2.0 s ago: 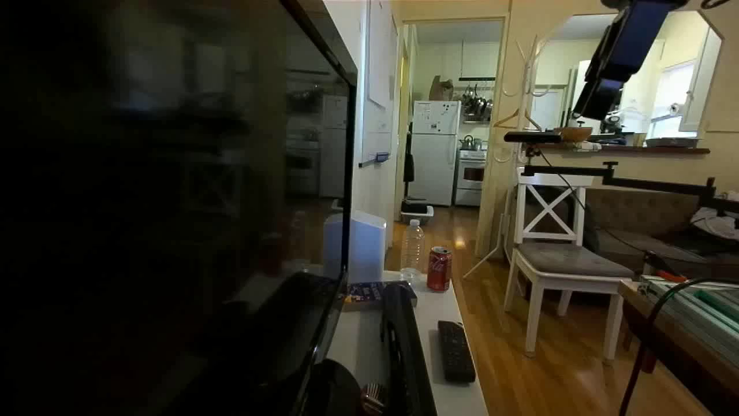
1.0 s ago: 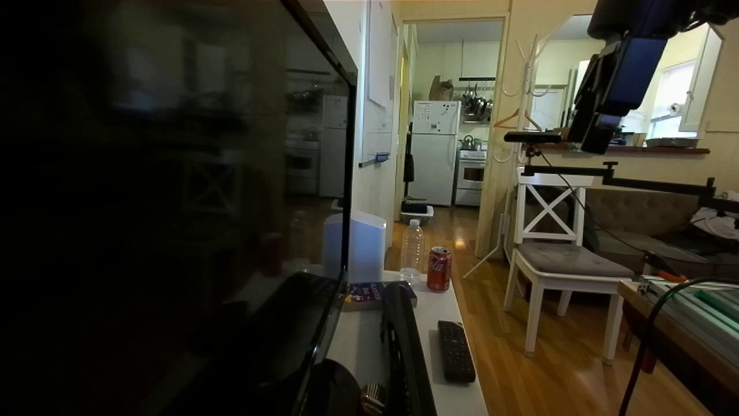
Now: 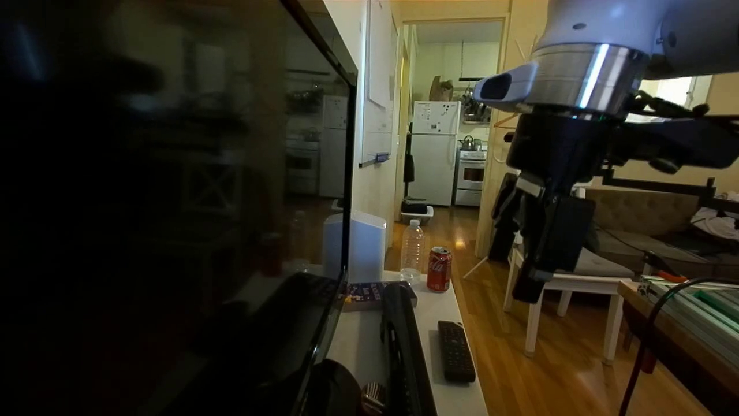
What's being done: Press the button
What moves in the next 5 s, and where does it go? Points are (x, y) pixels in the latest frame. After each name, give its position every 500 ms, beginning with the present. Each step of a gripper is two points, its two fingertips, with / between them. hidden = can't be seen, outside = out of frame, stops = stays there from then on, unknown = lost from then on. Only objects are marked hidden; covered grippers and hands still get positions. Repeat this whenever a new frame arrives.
gripper: (496, 259)/(520, 296) (450, 284)/(467, 333) (439, 291)/(454, 342) (425, 320)/(434, 365) (412, 359)/(414, 376) (403, 399)/(403, 401) (396, 404)/(396, 405) (397, 407)/(397, 408) outside stops

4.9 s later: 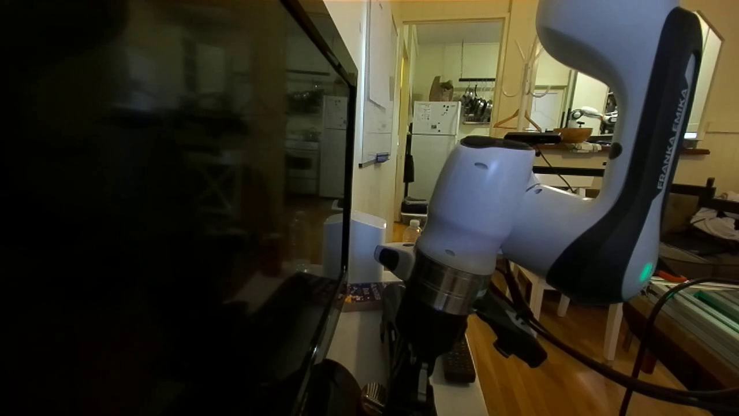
gripper: (394, 413)/(394, 414) (394, 414)/(394, 415) (393, 414)/(393, 415) (379, 402)/(379, 403) (376, 396)/(376, 397) (387, 406)/(387, 407) (394, 415)/outside outside outside (392, 415)/outside (395, 409)/(395, 410)

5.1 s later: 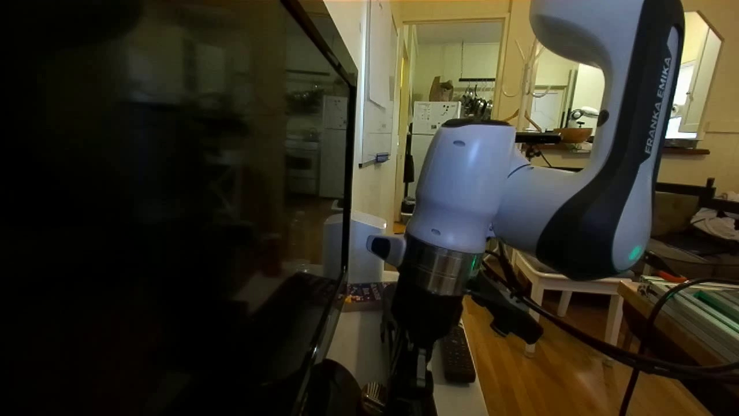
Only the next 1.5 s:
gripper: (395, 407)/(395, 408) (401, 364)/(403, 385) (424, 312)/(432, 356) (442, 286)/(452, 326)

